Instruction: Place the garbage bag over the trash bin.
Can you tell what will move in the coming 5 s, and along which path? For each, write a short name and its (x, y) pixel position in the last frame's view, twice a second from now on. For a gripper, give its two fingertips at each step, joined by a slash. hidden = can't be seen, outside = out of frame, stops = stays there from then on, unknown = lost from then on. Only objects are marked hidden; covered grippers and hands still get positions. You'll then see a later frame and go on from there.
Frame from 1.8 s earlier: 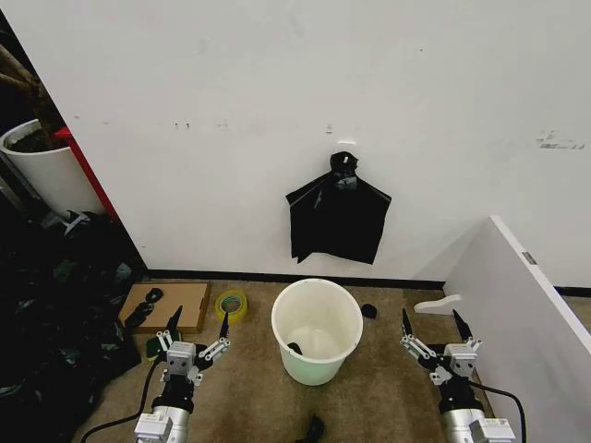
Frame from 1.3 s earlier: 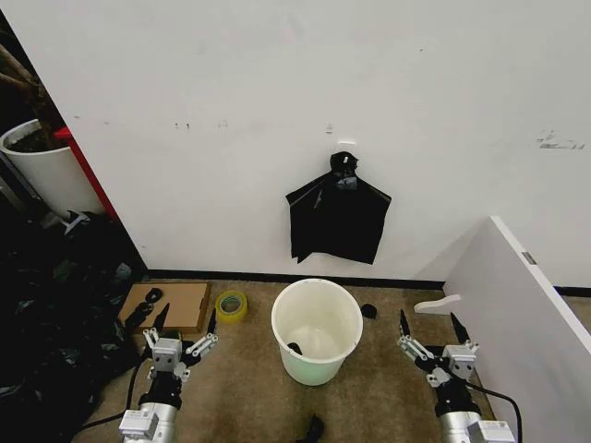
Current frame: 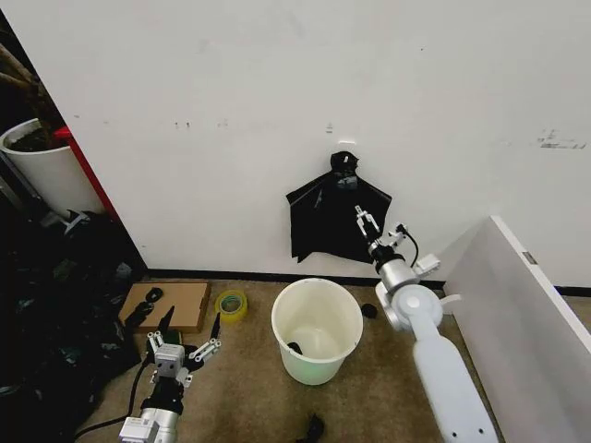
black garbage bag: (338, 215) (338, 215) (338, 215) (338, 215) (340, 216) (343, 223) (350, 230) (361, 239) (346, 242) (330, 241) (323, 238)
robot's right gripper: (363, 219)/(355, 200) (355, 195)/(349, 175) (352, 187)/(348, 174) (350, 184)/(349, 182) (347, 203)/(347, 203) (344, 234)/(344, 234) (359, 260)/(359, 260) (364, 275)/(364, 275) (333, 308)/(332, 308) (307, 336)/(307, 336) (310, 319)/(310, 319)

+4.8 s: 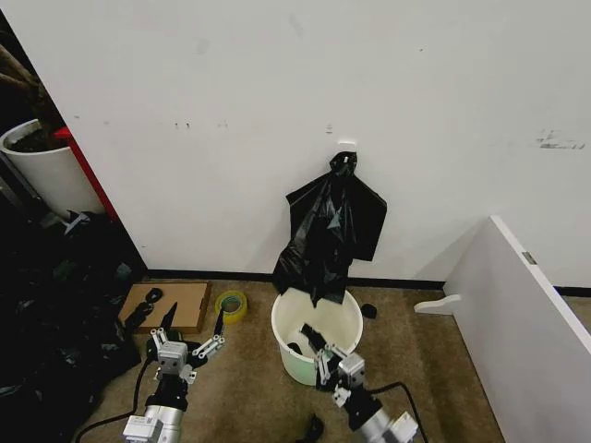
black garbage bag: (320, 241) (327, 233) (334, 226) (338, 221) (339, 221) (339, 221) (342, 224) (346, 226) (350, 228) (354, 228) (359, 229)
robot's left gripper: (177, 304)/(220, 309) (179, 302)/(222, 307) (179, 303)/(222, 308) (176, 303)/(219, 308) (176, 302)/(219, 307) (175, 300)/(218, 305) (194, 273)/(234, 285) (248, 230)/(281, 249) (297, 215)/(324, 237) (319, 220)/(342, 242) (336, 223)/(357, 246)
robot's right gripper: (306, 331)/(306, 331) (324, 310)/(319, 312) (343, 266)/(320, 273) (347, 248)/(323, 254) (342, 248)/(334, 250) (341, 248)/(341, 248) (353, 245)/(353, 245) (353, 240)/(352, 240) (361, 237)/(360, 237) (366, 235)/(366, 235) (369, 235)/(369, 235)

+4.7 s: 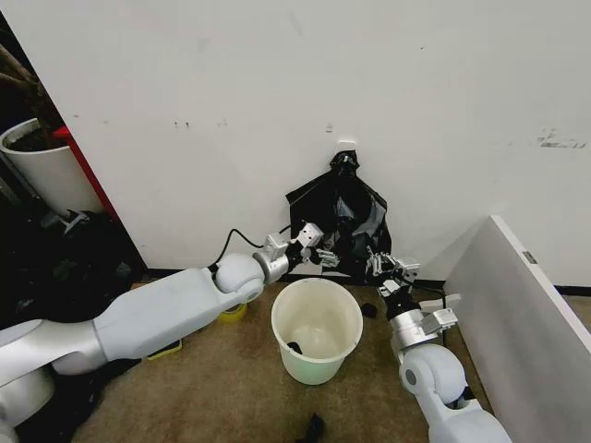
black garbage bag: (356, 228) (361, 230) (362, 230) (365, 228) (365, 226) (352, 226) (335, 229) (323, 242) (322, 277) (329, 275) (335, 283)
robot's left gripper: (327, 222)/(349, 245) (344, 223)/(364, 246) (346, 222)/(366, 243) (345, 231)/(359, 244) (348, 230)/(349, 231) (338, 215)/(338, 215) (310, 215)/(310, 215) (283, 216)/(283, 216) (282, 237)/(283, 237) (294, 227)/(294, 227) (307, 250)/(307, 250)
robot's right gripper: (368, 235)/(368, 235) (369, 233)/(369, 233) (370, 233)/(370, 233) (373, 232)/(373, 232) (372, 233)/(372, 233) (377, 233)/(376, 233) (376, 237)/(376, 237) (368, 247)/(368, 247) (376, 253)/(376, 253) (376, 239)/(376, 239) (380, 252)/(380, 252)

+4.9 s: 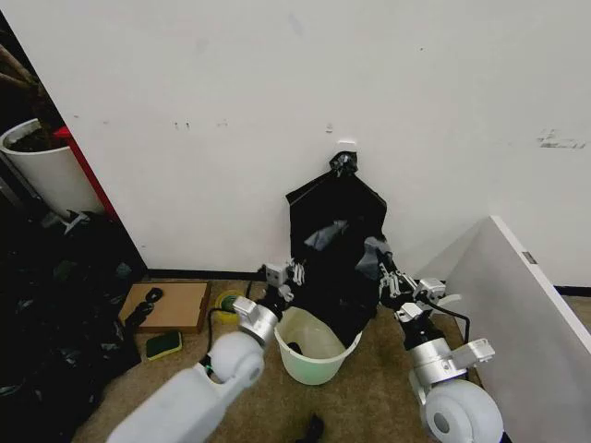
black garbage bag: (337, 280) (327, 296) (311, 305) (307, 305) (307, 305) (308, 306) (310, 307) (311, 307) (315, 313) (319, 321) (320, 331)
robot's left gripper: (304, 244)/(305, 244) (291, 277)/(292, 277) (267, 300)/(272, 301) (245, 304)/(269, 312) (251, 291)/(282, 302) (265, 290)/(280, 293) (266, 295)/(266, 295) (255, 296)/(255, 296) (259, 303)/(259, 303) (263, 321)/(263, 321) (260, 343)/(260, 343)
robot's right gripper: (379, 250)/(378, 250) (366, 283)/(366, 283) (343, 298)/(343, 298) (331, 304)/(331, 304) (327, 305)/(327, 305) (328, 303)/(328, 303) (333, 306)/(332, 306) (357, 312)/(357, 312) (377, 329)/(377, 329) (387, 341)/(387, 341) (389, 348)/(389, 348)

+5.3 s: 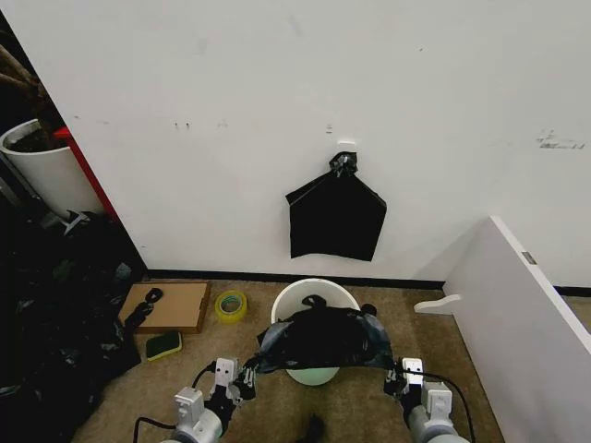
black garbage bag: (323, 339) (319, 338) (318, 341) (316, 342) (314, 343) (315, 344) (319, 344) (317, 342) (313, 345) stops
robot's left gripper: (259, 353)/(259, 353) (253, 348)/(253, 348) (251, 348)/(251, 348) (242, 341)/(243, 341) (242, 339)/(245, 340) (230, 344)/(253, 347) (224, 358)/(257, 363) (218, 350)/(251, 354) (215, 341)/(247, 352) stops
robot's right gripper: (390, 358)/(390, 358) (382, 352)/(382, 352) (380, 358)/(380, 358) (377, 349)/(377, 349) (377, 354)/(372, 355) (388, 368)/(363, 370) (395, 362)/(360, 362) (393, 361)/(357, 361) (391, 356)/(356, 357) (368, 341)/(334, 349) (360, 339)/(328, 350)

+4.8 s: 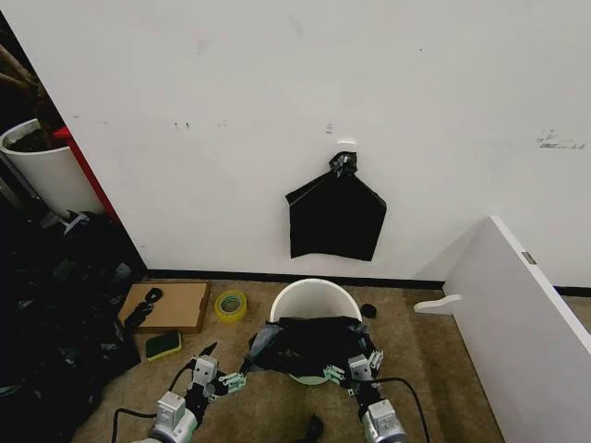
black garbage bag: (311, 346) (309, 348) (308, 348) (307, 347) (307, 345) (308, 333) (310, 326) stops
robot's left gripper: (217, 343)/(248, 354) (211, 338)/(243, 349) (205, 341)/(237, 351) (212, 331)/(239, 343) (220, 317)/(244, 327) (210, 307)/(236, 313) (204, 305)/(235, 311) (214, 329)/(247, 338) (212, 338)/(247, 346) (209, 342)/(245, 348) (205, 341)/(241, 348)
robot's right gripper: (359, 336)/(326, 347) (360, 336)/(327, 347) (360, 336)/(326, 346) (359, 336)/(326, 346) (361, 337)/(328, 347) (359, 338)/(324, 348) (365, 344)/(327, 355) (391, 307)/(356, 311) (382, 273)/(359, 278) (353, 279)/(332, 288) (345, 280)/(328, 290)

